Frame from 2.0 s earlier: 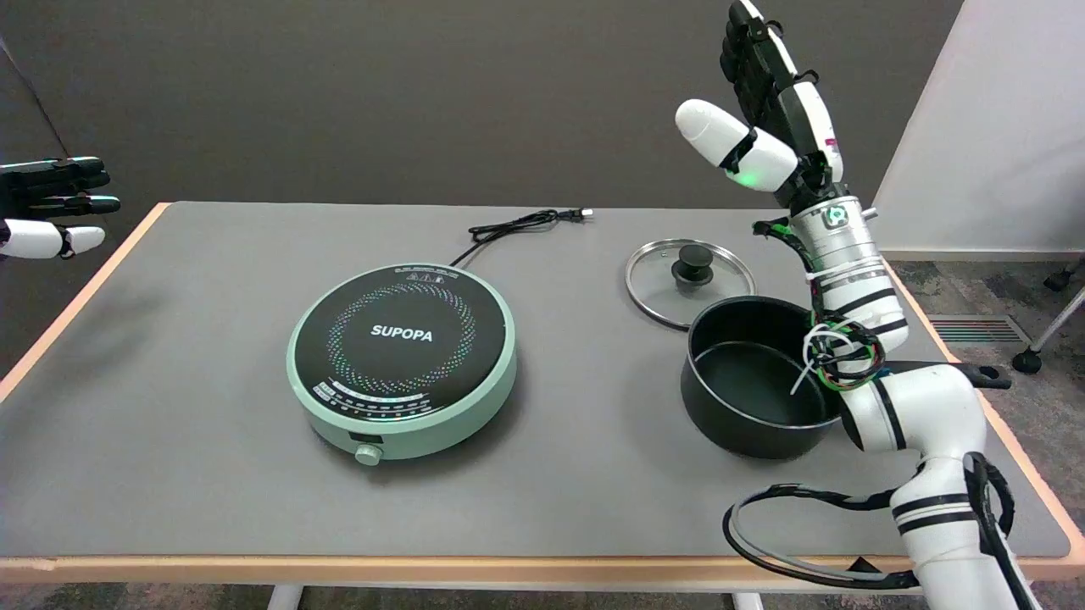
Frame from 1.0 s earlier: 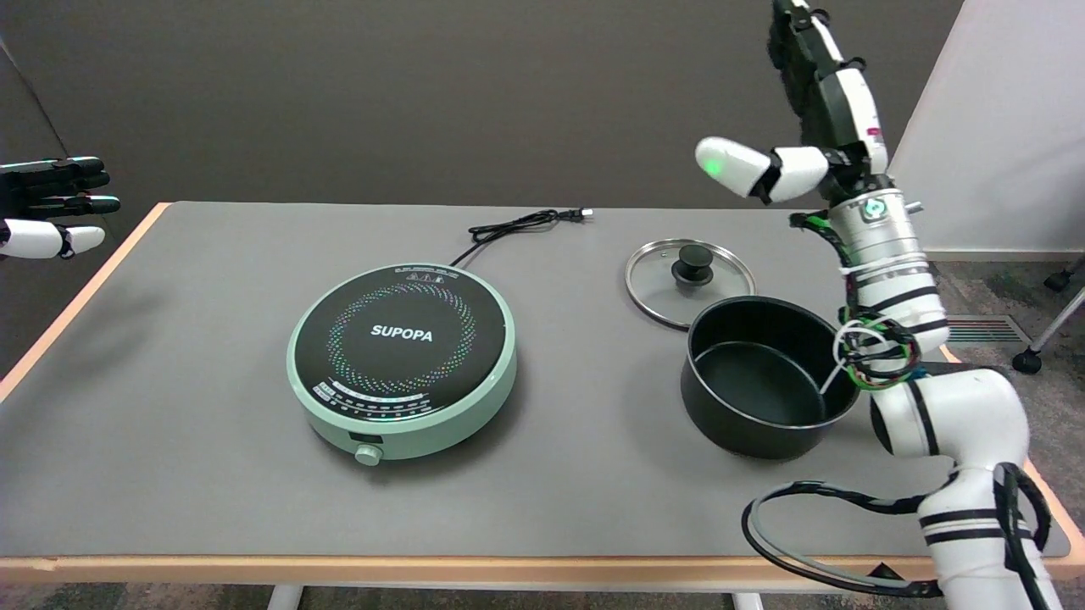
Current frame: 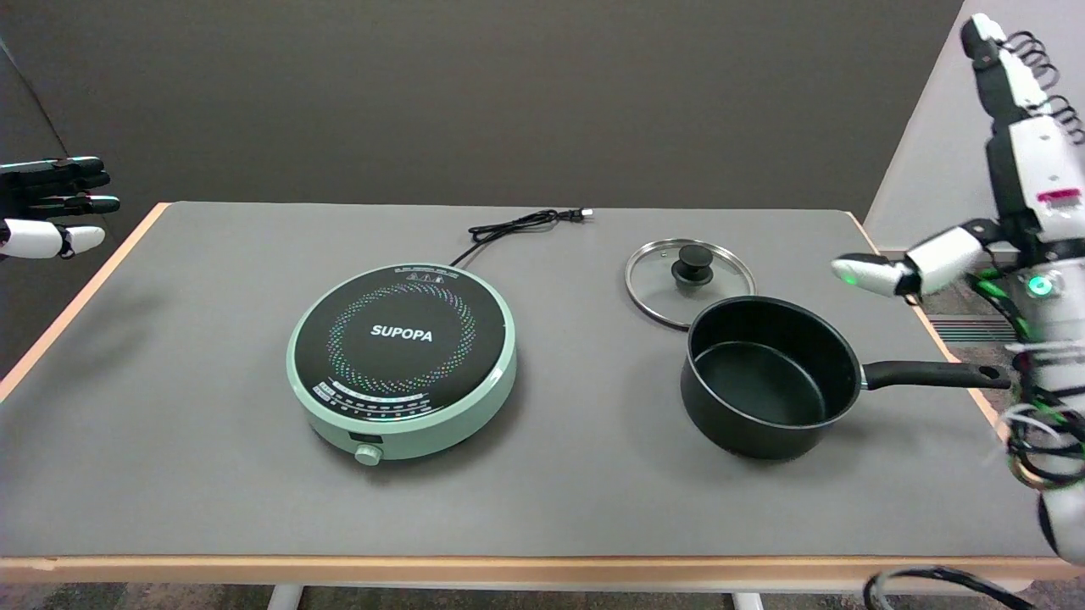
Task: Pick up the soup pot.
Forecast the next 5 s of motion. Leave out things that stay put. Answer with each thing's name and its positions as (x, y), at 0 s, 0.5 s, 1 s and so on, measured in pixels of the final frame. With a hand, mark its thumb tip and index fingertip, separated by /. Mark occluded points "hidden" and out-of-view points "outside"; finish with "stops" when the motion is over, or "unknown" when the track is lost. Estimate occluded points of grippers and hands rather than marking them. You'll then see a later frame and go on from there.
right robot hand: (834, 266)/(973, 20) (864, 338)/(994, 84) (869, 399)/(977, 159) (868, 457)/(951, 237) (869, 458)/(914, 246) (871, 459)/(877, 254) (873, 457)/(847, 264) (888, 452)/(851, 268) (890, 456)/(861, 280) (882, 452)/(858, 285) (875, 461)/(851, 291)

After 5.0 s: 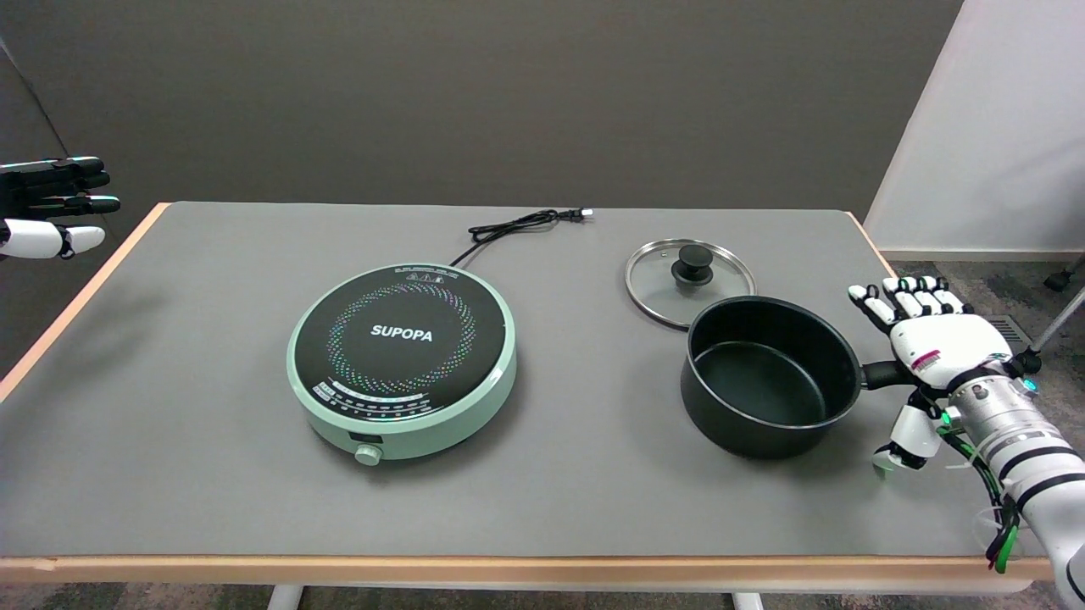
black soup pot: (780, 376) (780, 376) (780, 376) (780, 376) (780, 376) (780, 376) (780, 376) (781, 376) (786, 373) (785, 361) (758, 330)
right robot hand: (875, 461)/(851, 291) (873, 463)/(851, 297) (873, 463)/(851, 295) (880, 444)/(856, 318) (878, 435)/(865, 342) (873, 434)/(874, 358) (870, 435)/(881, 367) (866, 435)/(887, 375) (865, 435)/(892, 378) (874, 412)/(895, 377) (850, 377)/(869, 346)

